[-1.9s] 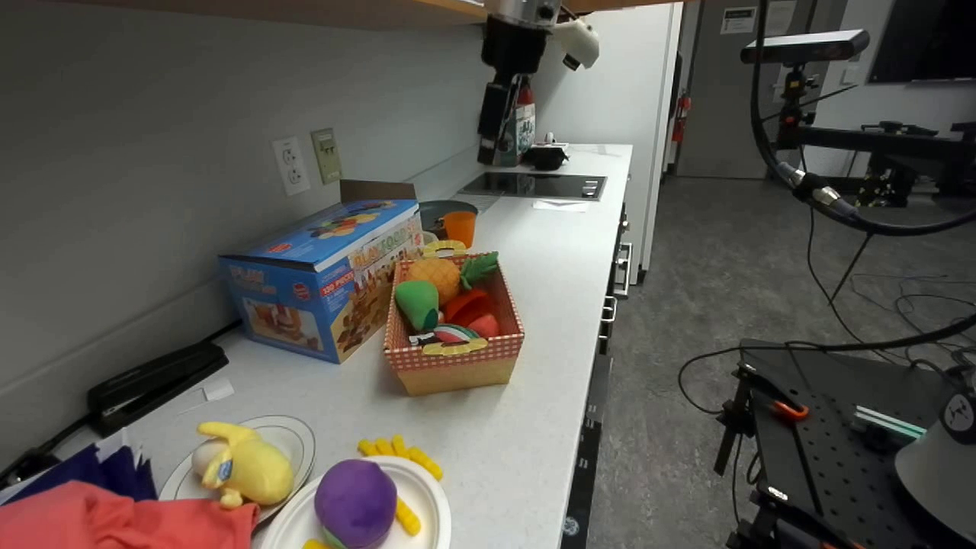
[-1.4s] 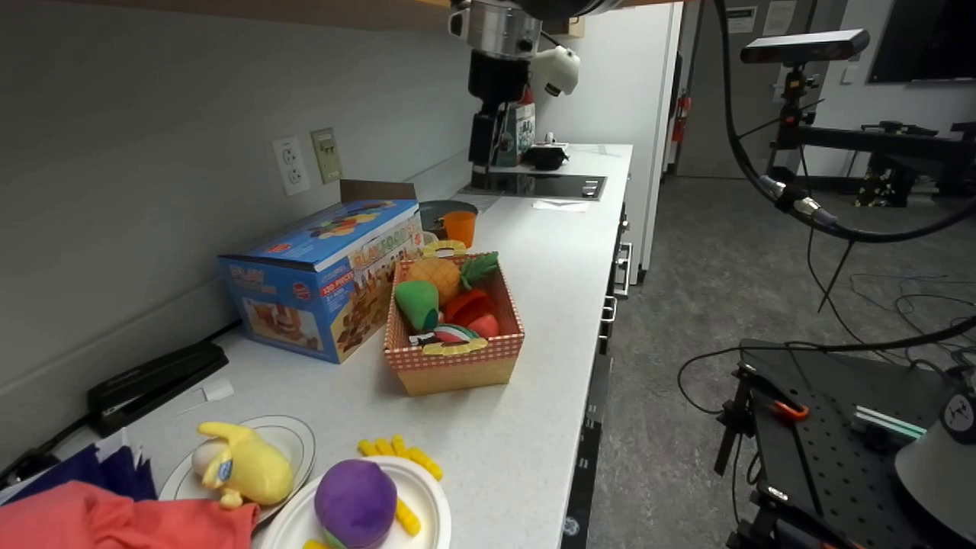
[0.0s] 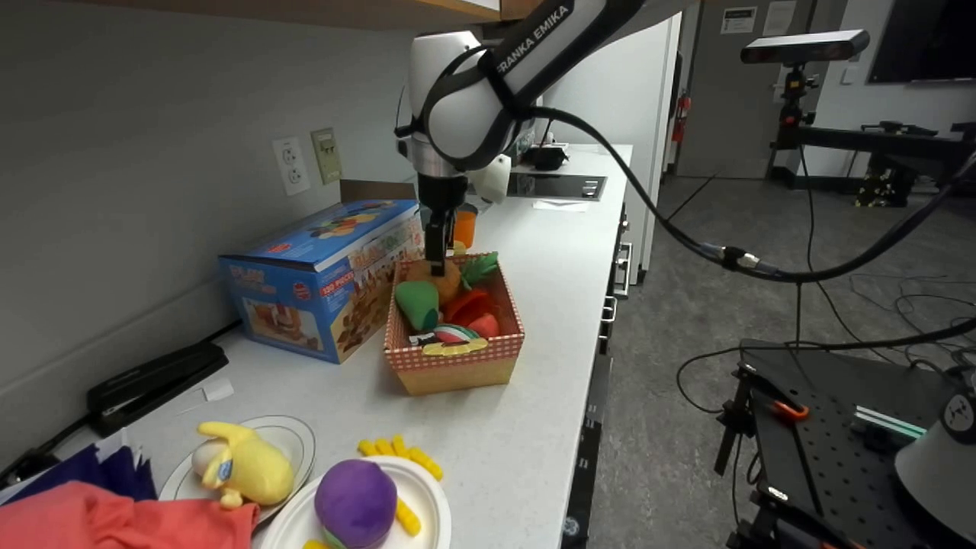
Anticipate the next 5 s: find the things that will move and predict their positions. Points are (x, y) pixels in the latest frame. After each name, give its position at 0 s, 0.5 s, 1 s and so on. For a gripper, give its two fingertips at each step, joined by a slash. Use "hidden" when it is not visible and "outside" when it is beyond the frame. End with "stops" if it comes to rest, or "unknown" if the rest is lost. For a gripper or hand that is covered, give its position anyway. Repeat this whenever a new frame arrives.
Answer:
plush pineapple toy: (448, 278) (447, 279) (447, 279) (448, 278) (448, 280) (448, 278) (451, 271) (496, 216) (521, 130) (529, 100) (530, 60)
gripper: (446, 246)/(438, 273) (447, 259)/(440, 288) (440, 246)/(439, 278) (451, 263)/(451, 295) (441, 264)/(441, 296) (438, 271)/(438, 291) (448, 271)/(448, 278) (488, 214)/(489, 219) (511, 119)/(511, 124) (516, 98)/(517, 103) (517, 62)/(516, 66)

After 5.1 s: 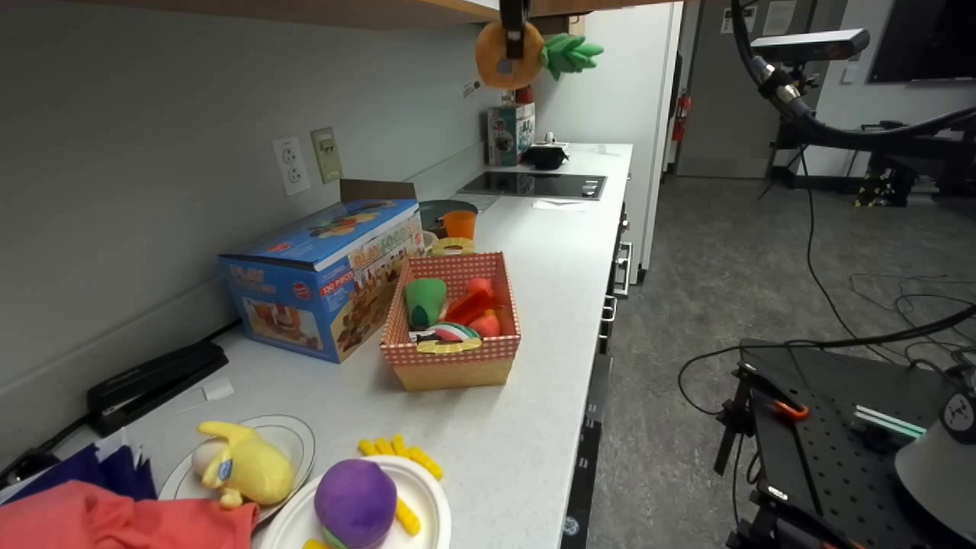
plush pineapple toy: (531, 55) (538, 4) hidden hidden hidden hidden hidden hidden hidden hidden hidden
gripper: (517, 49)/(516, 53) outside outside outside outside outside outside outside outside outside outside

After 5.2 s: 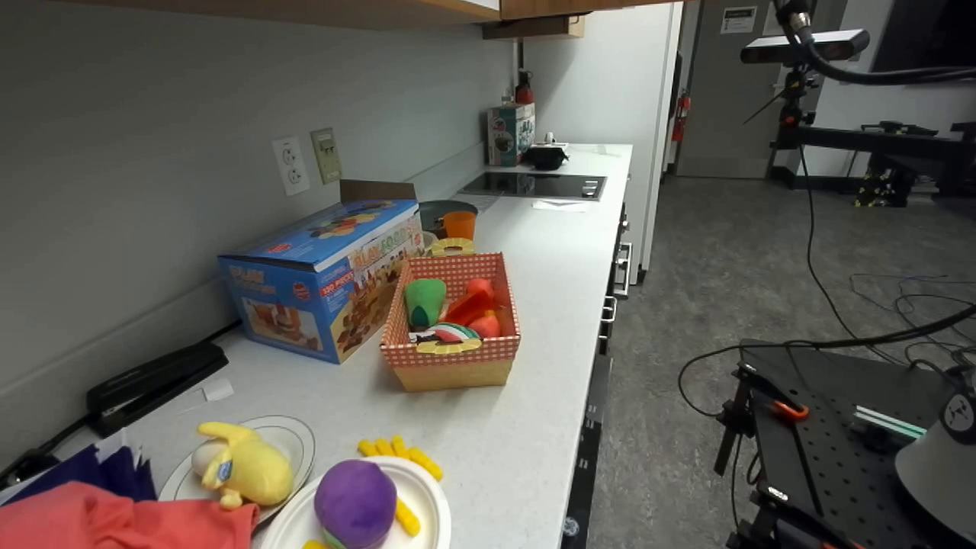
wooden cabinet door: (567, 6) (567, 6) (567, 6) (567, 6) (567, 6) (567, 6) (567, 6) (566, 6) (557, 6) (530, 6) (502, 6)

